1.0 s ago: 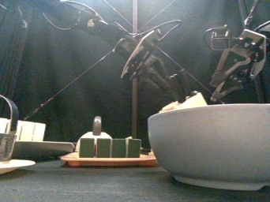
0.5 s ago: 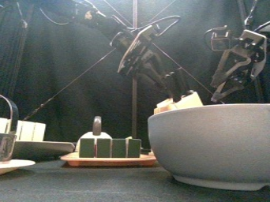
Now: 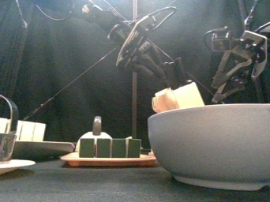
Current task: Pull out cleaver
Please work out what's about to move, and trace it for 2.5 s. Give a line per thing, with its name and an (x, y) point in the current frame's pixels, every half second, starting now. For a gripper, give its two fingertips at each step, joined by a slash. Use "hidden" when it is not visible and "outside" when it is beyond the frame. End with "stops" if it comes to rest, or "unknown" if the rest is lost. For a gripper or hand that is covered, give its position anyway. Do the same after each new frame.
cleaver with black handle: (172, 95) (178, 96) (182, 99) (180, 97) (170, 90) (165, 85)
wooden knife block: (185, 108) (191, 109) (194, 113) (196, 115) (197, 117) (198, 118)
robot's left gripper: (160, 76)/(166, 70) (166, 74)/(172, 68) (170, 79)/(177, 73) (171, 79)/(178, 73) (166, 70)/(173, 64) (146, 54)/(151, 47)
robot's right gripper: (215, 82)/(215, 97) (213, 77)/(212, 93) (200, 77)/(202, 93) (193, 89)/(197, 103) (192, 91)/(197, 105) (193, 91)/(197, 105)

